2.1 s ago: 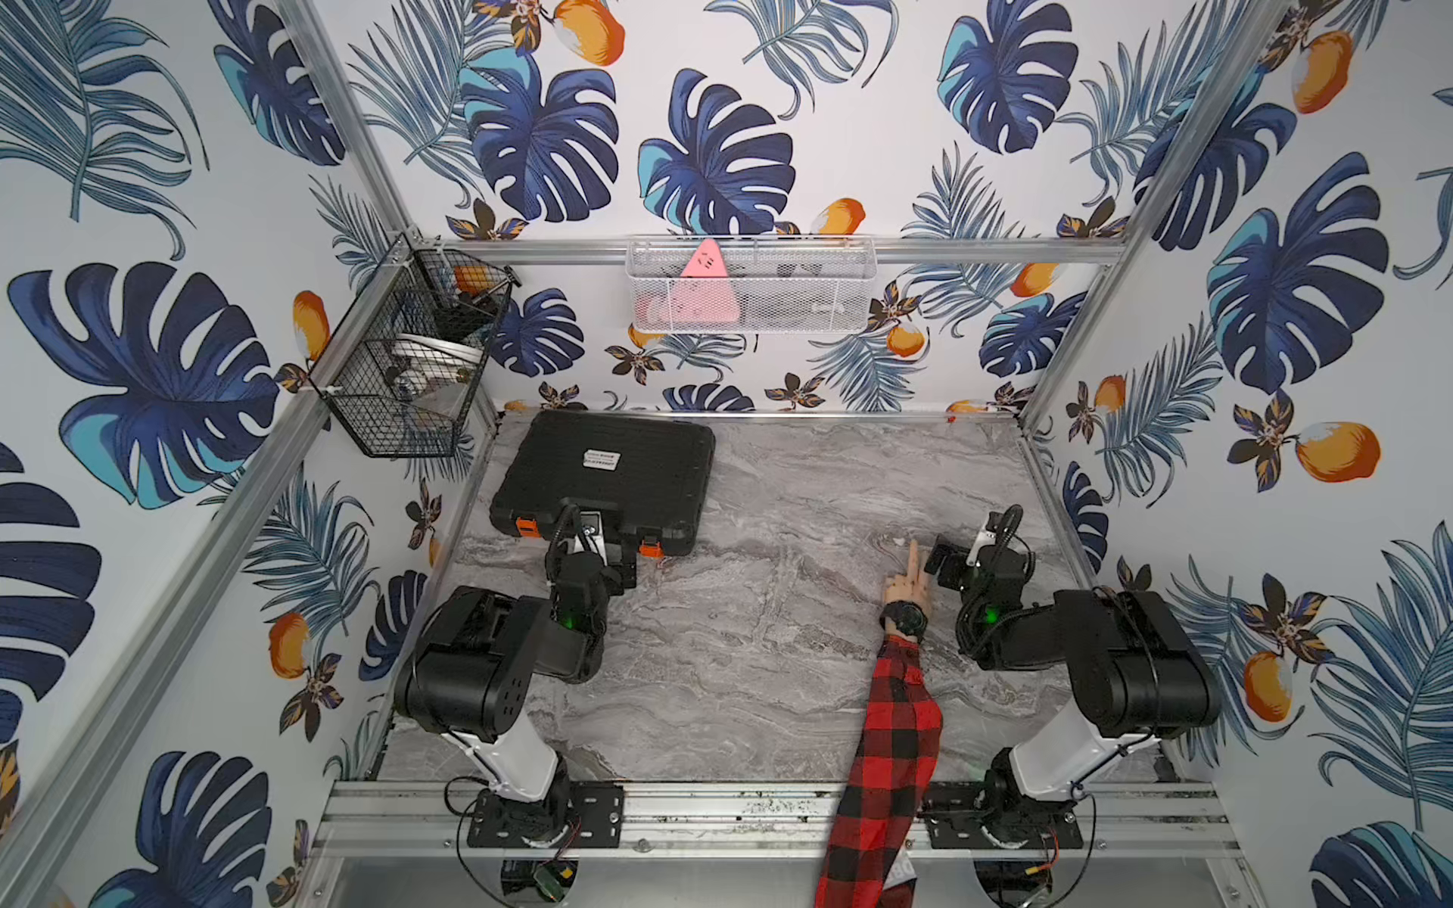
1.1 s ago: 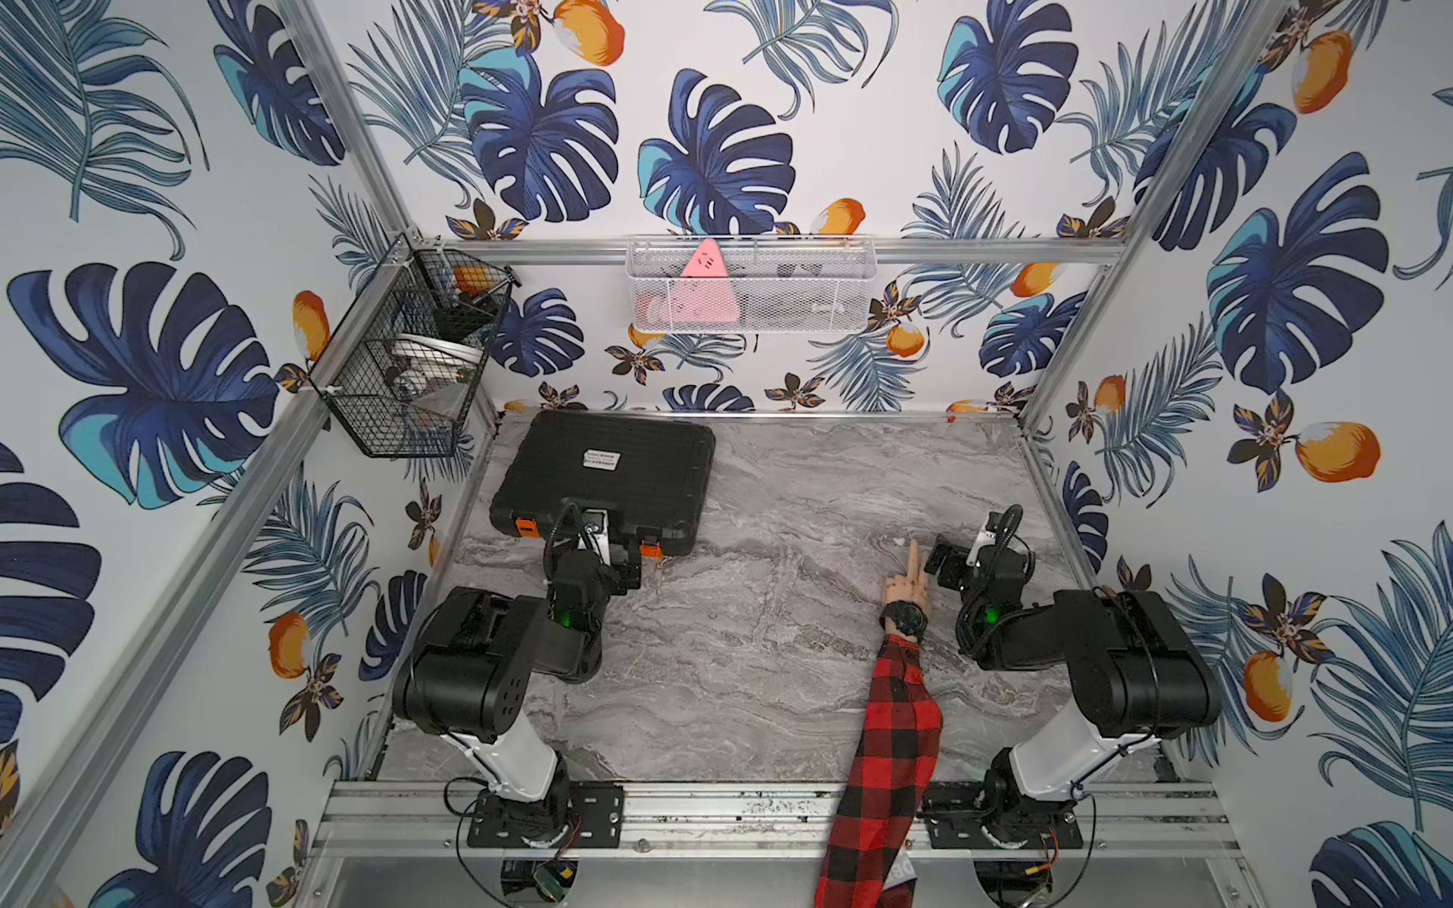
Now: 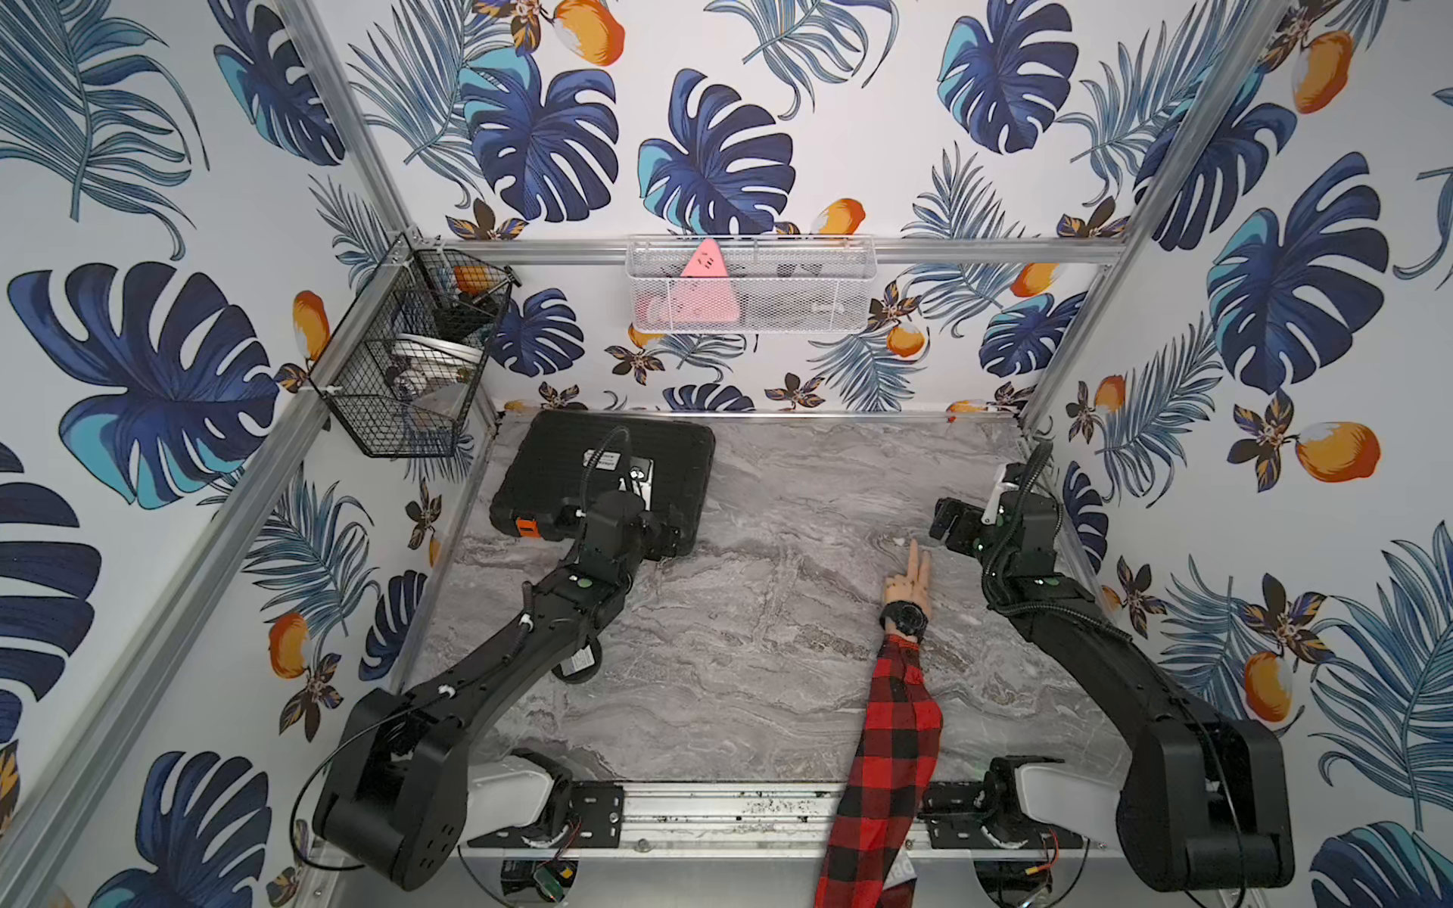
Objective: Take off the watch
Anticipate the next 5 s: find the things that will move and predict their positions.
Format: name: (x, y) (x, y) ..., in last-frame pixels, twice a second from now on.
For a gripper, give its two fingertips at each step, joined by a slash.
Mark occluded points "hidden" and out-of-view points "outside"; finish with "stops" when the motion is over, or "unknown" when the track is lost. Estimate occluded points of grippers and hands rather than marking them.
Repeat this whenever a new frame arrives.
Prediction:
mannequin arm in red plaid sleeve: (888, 745) (888, 745) (888, 745) (886, 745) (863, 747) (834, 749) stops
black wristwatch: (904, 620) (904, 620) (904, 620) hidden hidden hidden (795, 624) hidden hidden hidden hidden
robot's left gripper: (613, 497)/(672, 509) (613, 533)/(672, 543) (614, 543)/(672, 554) (615, 543)/(674, 554) (616, 543)/(675, 554) (620, 546)/(679, 556) (655, 567)/(711, 575) (735, 611)/(789, 621) (765, 656)/(823, 671) (769, 661)/(813, 673) (779, 667)/(803, 673)
robot's right gripper: (938, 503)/(991, 520) (883, 575)/(931, 594) (883, 640)/(930, 662) (878, 655)/(914, 670) (845, 658)/(872, 666) (773, 667)/(801, 671) (777, 631)/(820, 643) (843, 589)/(882, 611) (857, 597)/(897, 619) stops

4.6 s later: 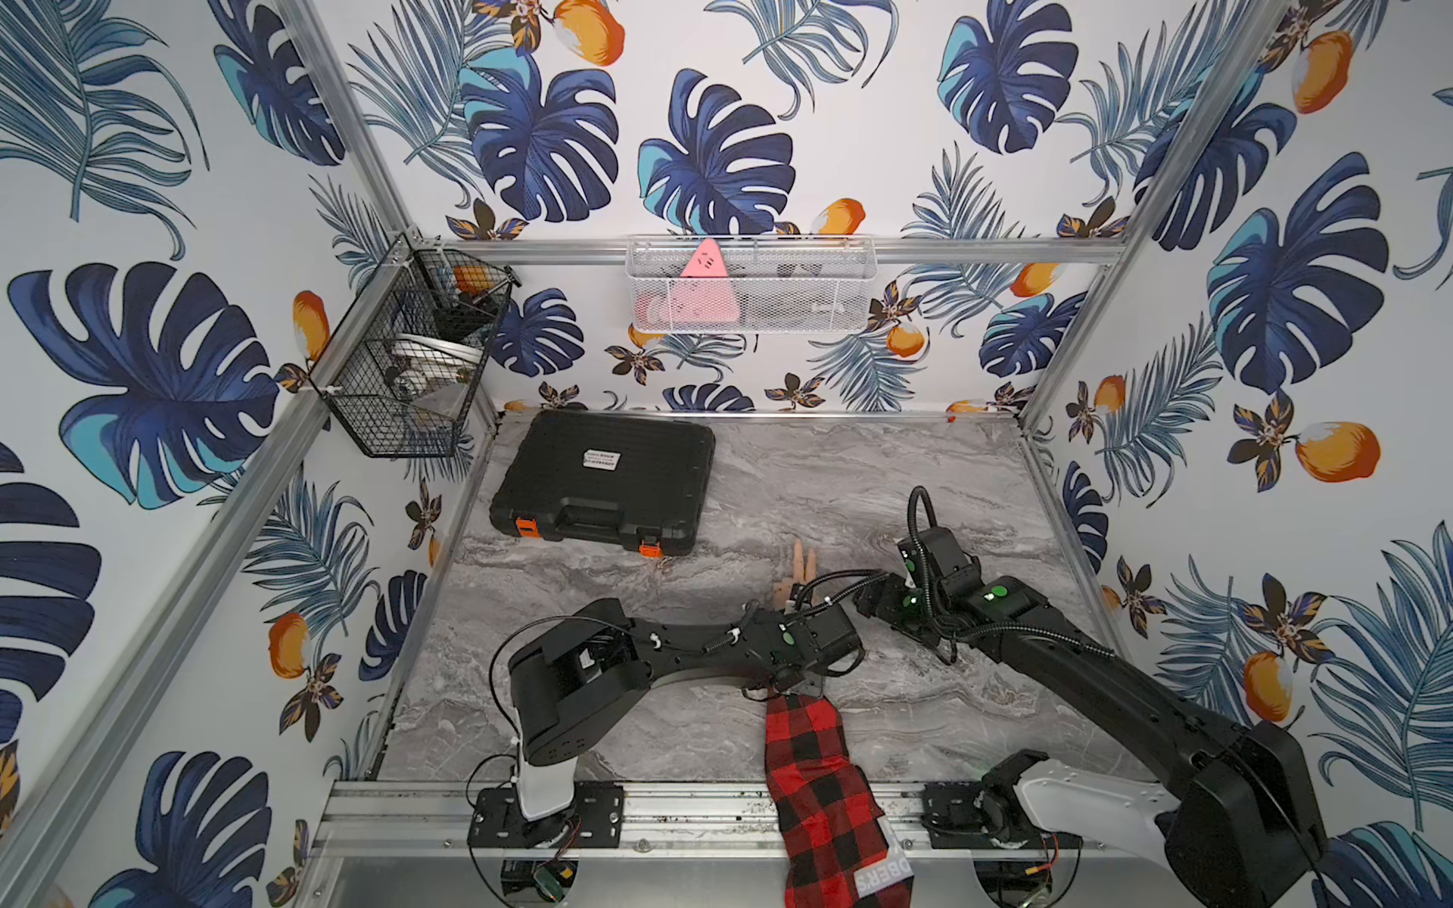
robot's left gripper: (773, 663)/(811, 672) (786, 666)/(806, 672) (810, 667)/(831, 675) (816, 662)/(837, 671) (808, 654)/(840, 665) (770, 614)/(818, 632) (687, 574)/(734, 588) (673, 575)/(720, 591) (687, 585)/(731, 598) (780, 597)/(826, 605) (816, 602)/(857, 603)
robot's right gripper: (855, 598)/(896, 620) (845, 602)/(887, 626) (820, 591)/(854, 615) (814, 586)/(835, 601) (818, 585)/(831, 594) (828, 595)/(847, 603) (840, 608)/(862, 611) (812, 611)/(850, 612) (814, 590)/(852, 605) (878, 577)/(915, 599) (900, 579)/(936, 603)

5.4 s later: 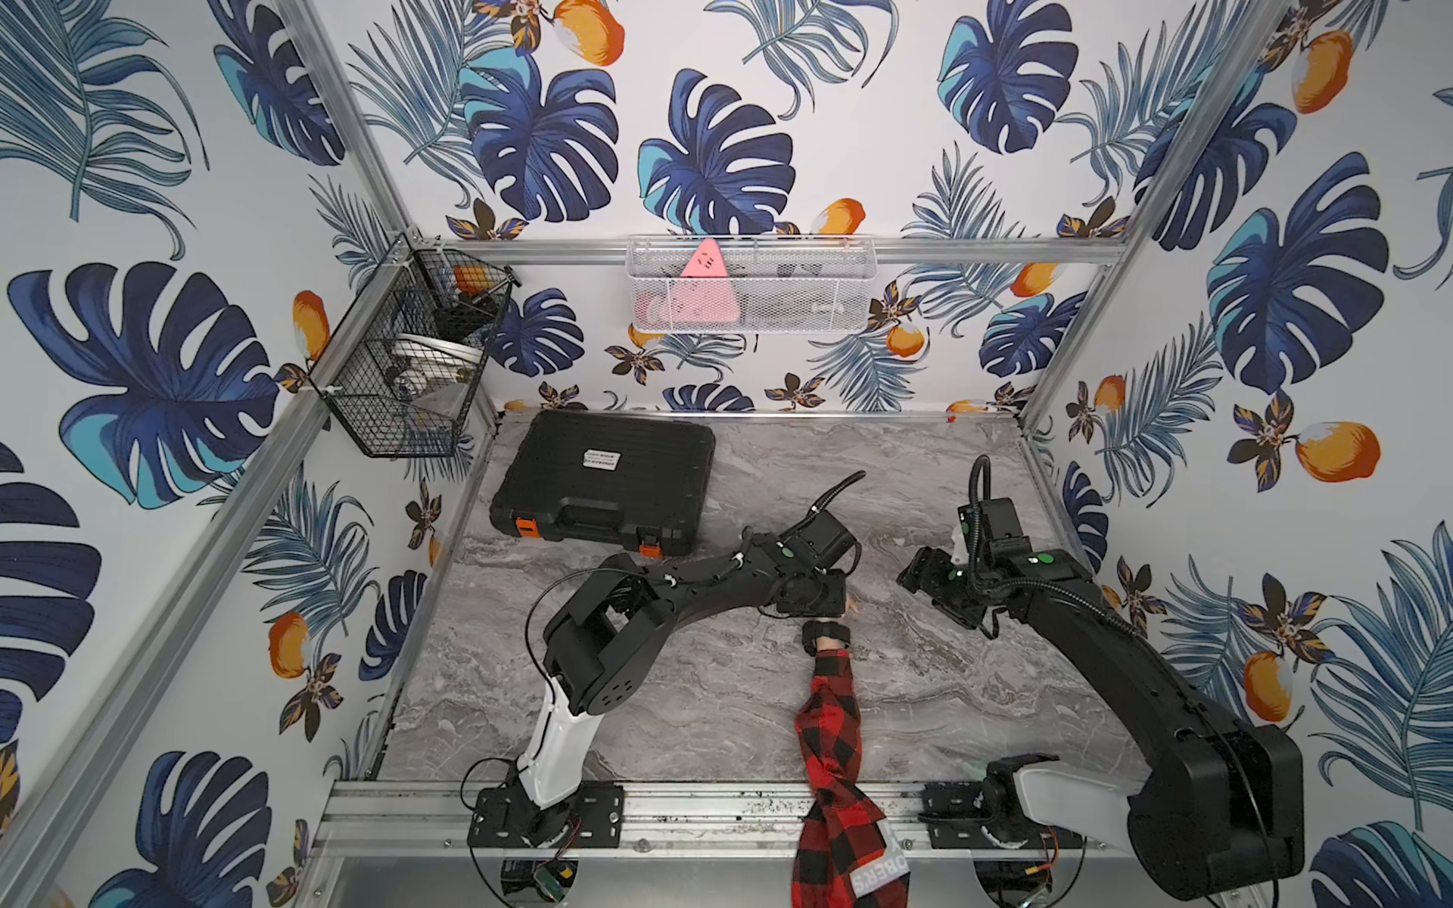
mannequin arm in red plaid sleeve: (840, 745) (833, 740) (826, 742) (817, 745) stops
robot's left gripper: (818, 604)/(839, 604) (824, 594)/(840, 593) (827, 603)/(842, 603) (818, 610)/(832, 610) (801, 592)/(829, 596) (779, 588)/(805, 593) (751, 615)/(771, 614) (729, 609)/(748, 606) stops
robot's right gripper: (899, 579)/(935, 603) (896, 579)/(932, 603) (894, 576)/(929, 599) (891, 577)/(926, 600) (884, 576)/(918, 599) (842, 601)/(877, 614) (813, 628)/(843, 616) (797, 638)/(812, 611) (790, 646)/(797, 623) stops

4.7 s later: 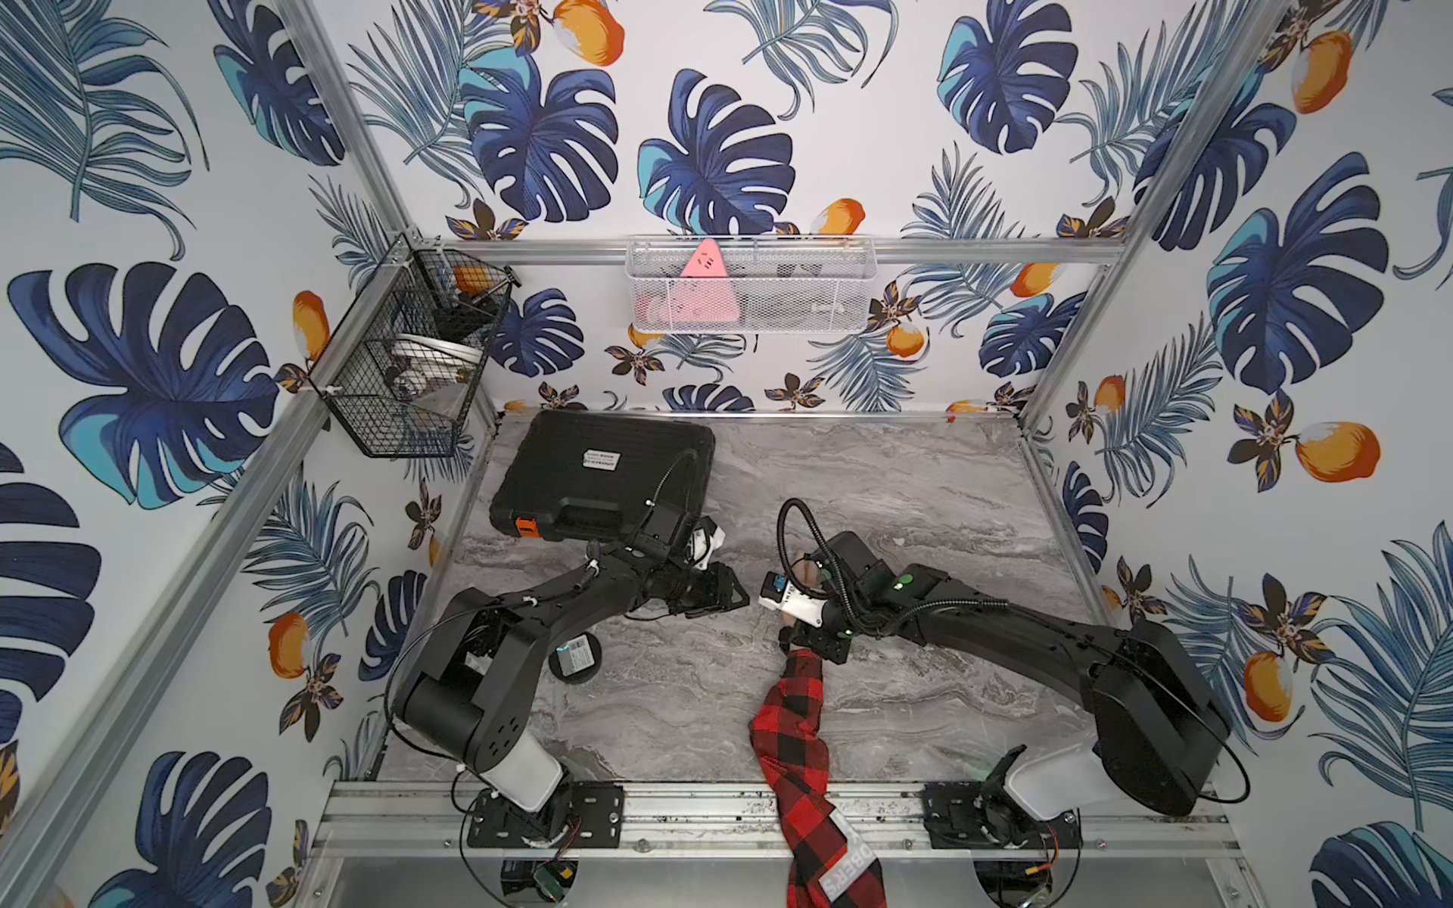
robot's left gripper: (729, 605)/(749, 601) (732, 612)/(753, 607) (748, 617)/(770, 612) (768, 630)/(788, 624) (768, 643)/(789, 637) (774, 643)/(795, 636) (763, 644)/(784, 640) (751, 651)/(774, 647) stops

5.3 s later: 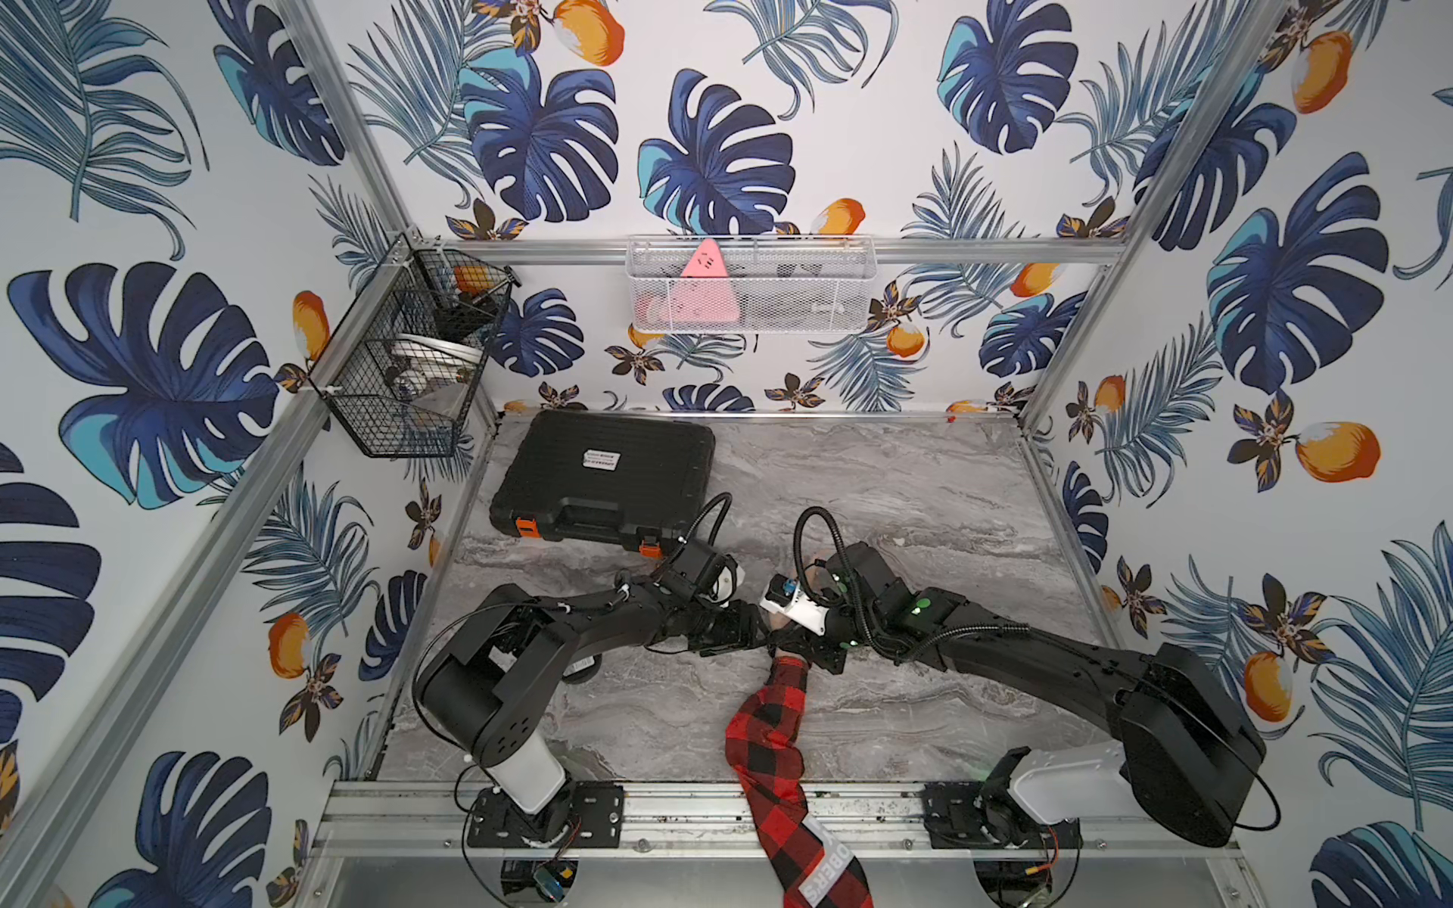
black wristwatch: (792, 645) (790, 643) (788, 642) hidden hidden hidden hidden hidden hidden (754, 640) (756, 640)
robot's left gripper: (742, 645)/(771, 640) (742, 647)/(771, 642) (743, 645)/(771, 640) (727, 620)/(758, 616) (686, 593)/(717, 588) (670, 590)/(702, 586) (669, 590)/(702, 586) (669, 591)/(702, 588) (681, 598)/(712, 594) (718, 620)/(747, 615) (731, 639)/(760, 634)
robot's right gripper: (779, 646)/(782, 634) (775, 646)/(779, 634) (767, 636)/(772, 626) (766, 601)/(786, 578) (750, 614)/(794, 598) (761, 628)/(805, 614) (781, 623)/(810, 617) (795, 618)/(798, 618) (760, 606)/(762, 605) stops

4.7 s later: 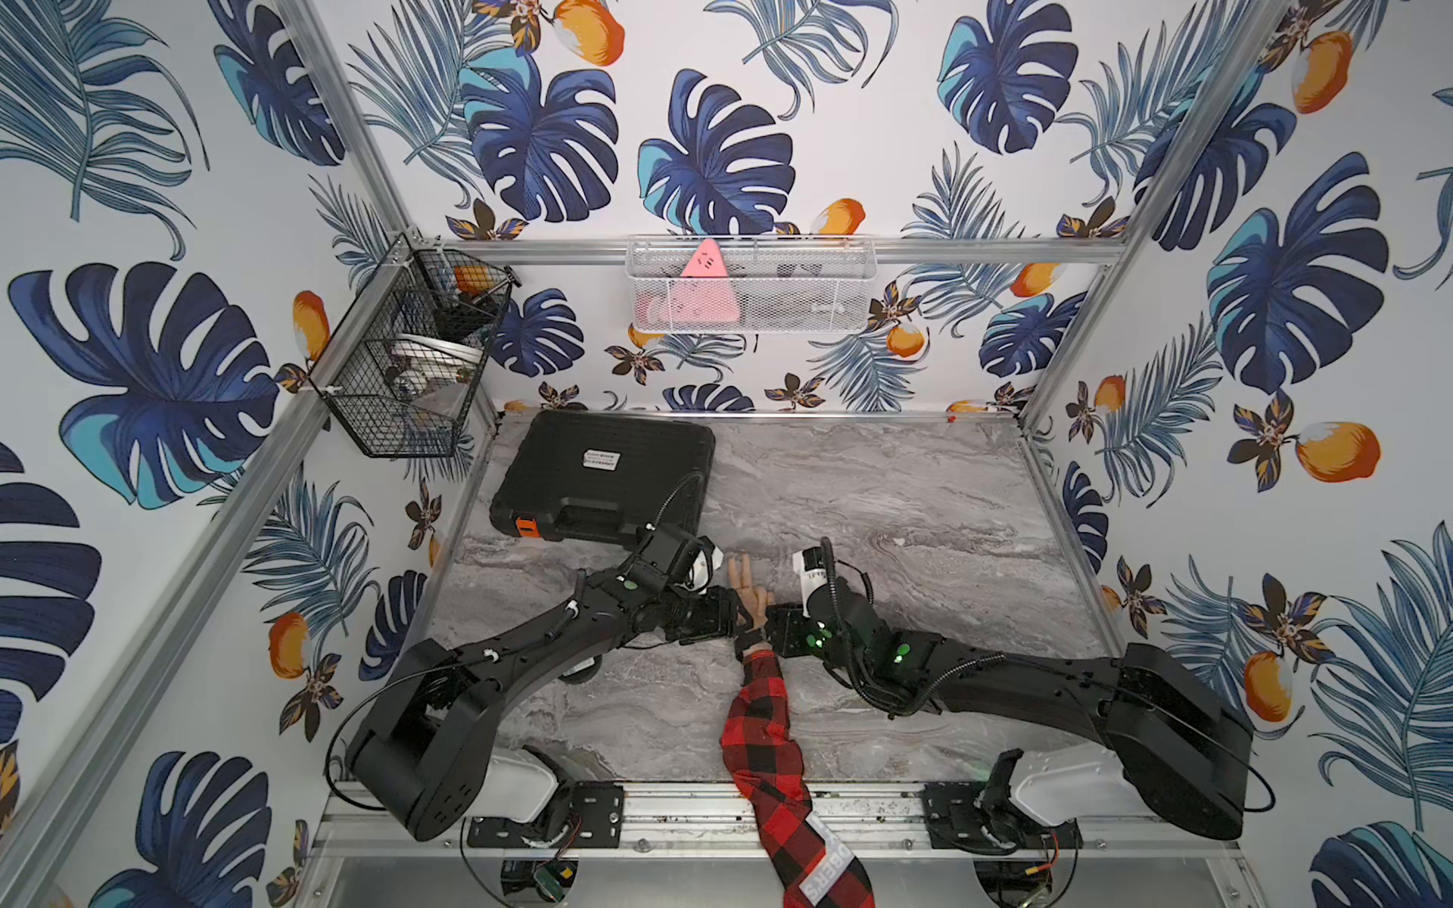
robot's left gripper: (724, 630)/(753, 625) (730, 642)/(758, 638) (728, 649)/(753, 646) (732, 648)/(754, 645) (728, 618)/(753, 617) (743, 634)/(779, 632) (744, 632)/(774, 630) (743, 632)/(764, 630) (744, 633)/(759, 632) (734, 625)/(757, 623) (701, 621)/(724, 618)

